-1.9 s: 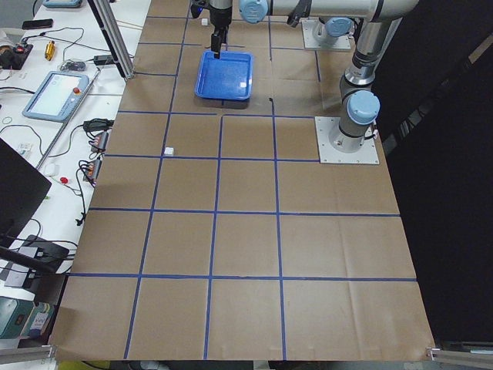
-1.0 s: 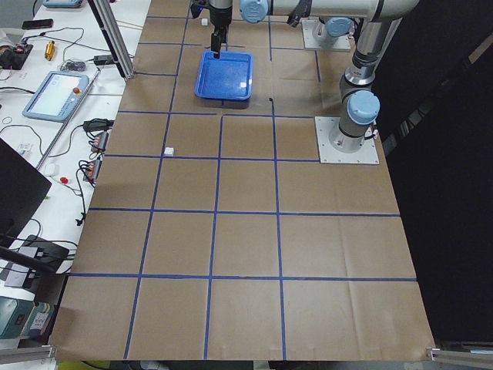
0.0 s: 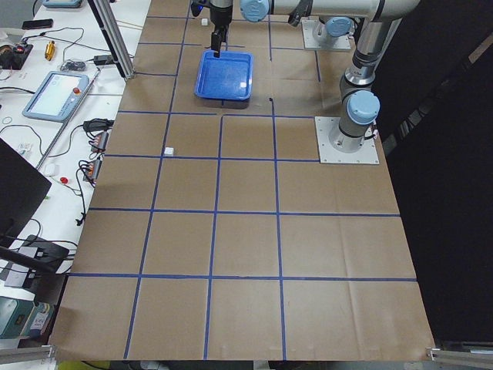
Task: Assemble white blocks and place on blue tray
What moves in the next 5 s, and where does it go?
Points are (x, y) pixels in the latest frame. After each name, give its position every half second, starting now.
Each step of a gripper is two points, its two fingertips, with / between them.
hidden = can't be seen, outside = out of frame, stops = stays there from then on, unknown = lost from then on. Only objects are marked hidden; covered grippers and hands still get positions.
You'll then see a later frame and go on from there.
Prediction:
robot's left gripper: (217, 57)/(223, 43) (217, 57)/(223, 43) (216, 58)/(225, 44) (213, 62)/(229, 52) (208, 70)/(230, 65) (200, 95)/(223, 91) (186, 120)/(209, 119) (181, 130)/(203, 130) (173, 136)/(195, 137) (163, 143)/(184, 146) (161, 149)/(181, 152)
robot's right gripper: outside outside outside outside outside outside (213, 6)/(198, 5) (213, 14)/(198, 13) (216, 19)/(201, 18) (217, 22)/(202, 21) (216, 23)/(203, 23)

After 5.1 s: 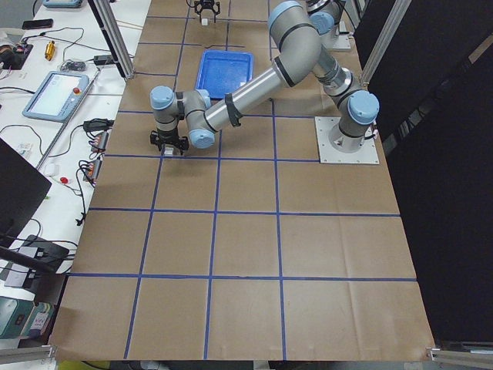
small white block: (169, 151) (170, 152) (179, 134) (191, 106) (204, 78) (219, 72) (226, 74) (227, 76) stops
small white block: (204, 22) (205, 22) hidden hidden hidden (203, 10) (212, 13) hidden hidden hidden (224, 54)
robot's left gripper: (162, 150)/(182, 153) (167, 152)/(179, 154) (169, 142)/(177, 143) (181, 108)/(189, 109) (206, 76)/(213, 76) (220, 74)/(226, 75) (224, 76)/(230, 76) (226, 80)/(233, 80) (219, 76)/(235, 77) (216, 68)/(235, 67) (220, 54)/(239, 50)
robot's right gripper: (216, 23)/(203, 23) (213, 23)/(203, 22) (211, 24)/(205, 23) (209, 21)/(203, 21) (207, 15)/(201, 15) (209, 12)/(203, 12) (216, 14)/(210, 15) (222, 21)/(216, 22) (222, 27)/(216, 28) (224, 41)/(218, 41) (227, 55)/(221, 54)

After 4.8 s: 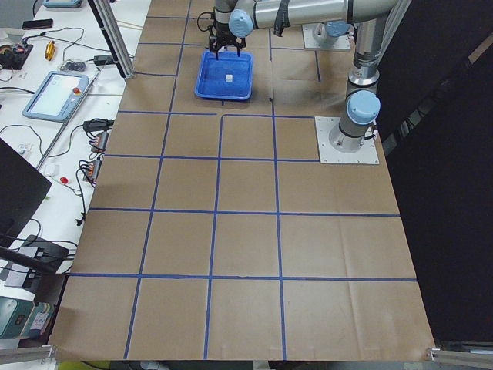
small white block: (222, 49) (226, 59) (228, 65) (228, 68) (229, 71) stops
robot's left gripper: (218, 60)/(238, 57) (221, 51)/(238, 44) (222, 54)/(232, 42) (225, 56)/(228, 43) stops
robot's right gripper: (225, 49)/(219, 49) (231, 62)/(224, 61) (233, 69)/(226, 68) (234, 73)/(228, 72) (234, 74)/(228, 73) (234, 74)/(227, 73) (233, 74)/(227, 73) (234, 75)/(227, 74) (234, 75)/(227, 74) (237, 74)/(224, 73) (237, 72)/(221, 69)

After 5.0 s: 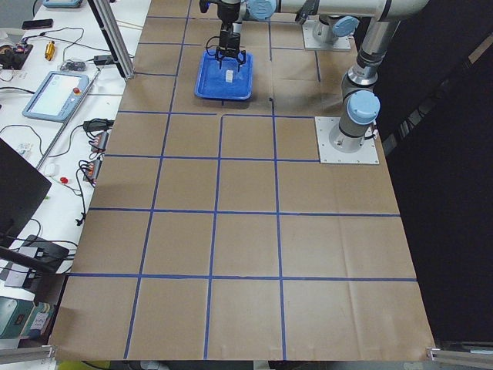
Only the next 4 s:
robot's right gripper: (238, 72)/(221, 70) (234, 70)/(218, 66) (233, 64)/(216, 61) (227, 49)/(211, 45) (226, 33)/(211, 28) (226, 25)/(218, 17) (229, 10)/(226, 0) outside outside

